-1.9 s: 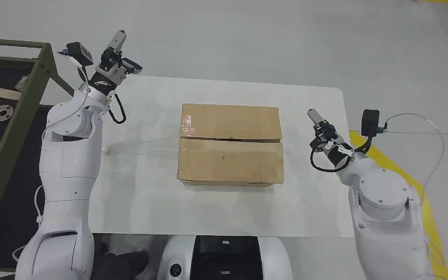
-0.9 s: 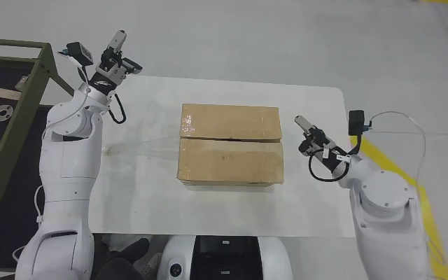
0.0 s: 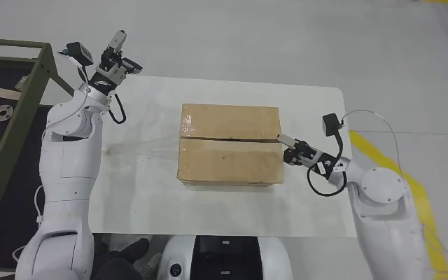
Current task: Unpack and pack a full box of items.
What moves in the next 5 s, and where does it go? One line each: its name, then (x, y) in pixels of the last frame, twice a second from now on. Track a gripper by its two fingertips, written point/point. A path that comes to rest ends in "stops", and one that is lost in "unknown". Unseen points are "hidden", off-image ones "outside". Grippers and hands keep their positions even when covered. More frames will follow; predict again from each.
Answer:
brown cardboard box: (230, 145) (230, 146) (230, 146) (229, 153) (228, 164) stops
robot's right gripper: (278, 135)/(285, 152) (277, 141)/(282, 155) (282, 154)/(281, 162) (281, 187)/(278, 184) (269, 209)/(274, 205) (258, 204)/(270, 209) (254, 192)/(268, 203) (253, 193)/(265, 204) (267, 174)/(269, 185) (312, 135)/(304, 155) (326, 126)/(313, 149)

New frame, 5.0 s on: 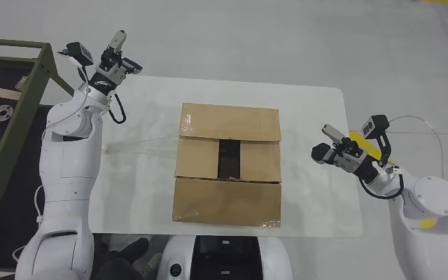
robot's left gripper: (138, 58)/(121, 32) (138, 58)/(121, 32) (162, 78)/(142, 58) (175, 107)/(154, 97) (181, 113)/(160, 102) (199, 142)/(184, 132) (197, 158)/(187, 140) (193, 149)/(181, 127) (195, 136)/(178, 113) (191, 113)/(164, 88) (196, 97)/(168, 68)

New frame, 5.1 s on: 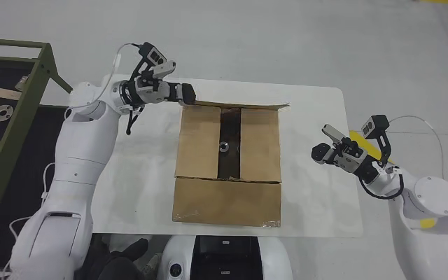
brown cardboard box: (228, 164) (227, 164) (227, 164) (227, 164) (226, 165) (225, 165) (226, 155) (226, 148) (226, 150) (225, 154) (224, 162)
robot's left gripper: (198, 94)/(171, 64) (206, 106)/(184, 77) (200, 154)/(182, 131) (196, 155)/(184, 130) (197, 137)/(182, 112) (200, 117)/(177, 91) (209, 94)/(185, 63) (214, 78)/(198, 45) (210, 77)/(202, 44) (205, 84)/(203, 51) (198, 90)/(199, 59)

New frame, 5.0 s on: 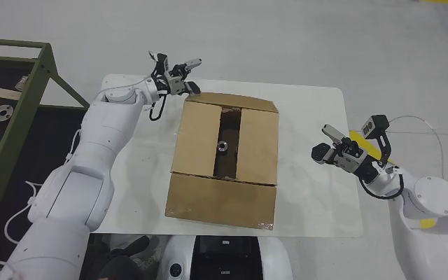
brown cardboard box: (224, 162) (226, 164) (227, 153) stops
robot's left gripper: (198, 90)/(199, 59) (194, 94)/(194, 64) (184, 79)/(174, 47) (168, 79)/(143, 53) (149, 95)/(130, 78) (128, 97)/(112, 81) (121, 99)/(107, 82) stops
robot's right gripper: (326, 126)/(313, 149) (326, 126)/(313, 149) (326, 126)/(313, 149) (326, 126)/(313, 149) (326, 126)/(313, 149) (326, 126)/(313, 149) (326, 126)/(313, 149) (326, 126)/(313, 149) (307, 133)/(300, 154) (247, 151)/(256, 169) (221, 148)/(236, 165)

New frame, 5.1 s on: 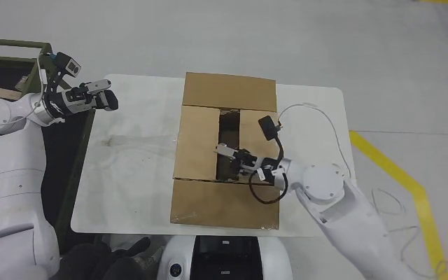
brown cardboard box: (227, 151) (227, 151) (227, 151) (227, 151) (227, 151) (227, 151) (226, 151) (224, 150) (217, 150) stops
robot's left gripper: (121, 99)/(107, 82) (121, 99)/(107, 82) (121, 99)/(107, 82) (121, 99)/(107, 82) (121, 99)/(107, 82) (121, 99)/(107, 82) (121, 99)/(107, 82) (115, 83)/(93, 68) (135, 81)/(112, 60) (155, 93)/(149, 72) (152, 106)/(151, 85)
robot's right gripper: (216, 147)/(233, 164) (203, 153)/(223, 168) (198, 149)/(216, 167) (198, 146)/(209, 166) (183, 146)/(197, 160) (163, 155)/(183, 163) (163, 156)/(183, 163) (153, 161)/(174, 168) (140, 156)/(161, 164) (138, 156)/(157, 165) (182, 137)/(186, 153)

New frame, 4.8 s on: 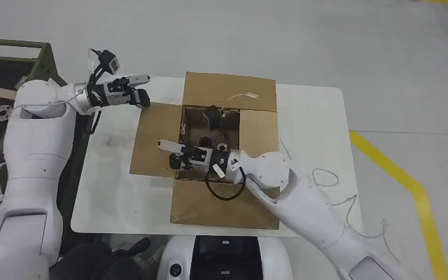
robot's left gripper: (151, 99)/(147, 77) (155, 110)/(158, 91) (167, 116)/(176, 99) (174, 119)/(182, 103) (160, 107)/(161, 89) (157, 100)/(158, 81) (183, 101)/(194, 86) (213, 111)/(234, 100) (215, 110)/(236, 101) (228, 127)/(250, 117) (238, 132)/(264, 122)
robot's right gripper: (160, 143)/(171, 157) (214, 135)/(209, 151) (252, 136)/(236, 153) (269, 137)/(247, 153) (283, 140)/(255, 155) (293, 146)/(262, 158) (299, 156)/(267, 166) (289, 167)/(265, 175) (285, 166)/(263, 174) (280, 169)/(260, 177) (268, 175)/(255, 183)

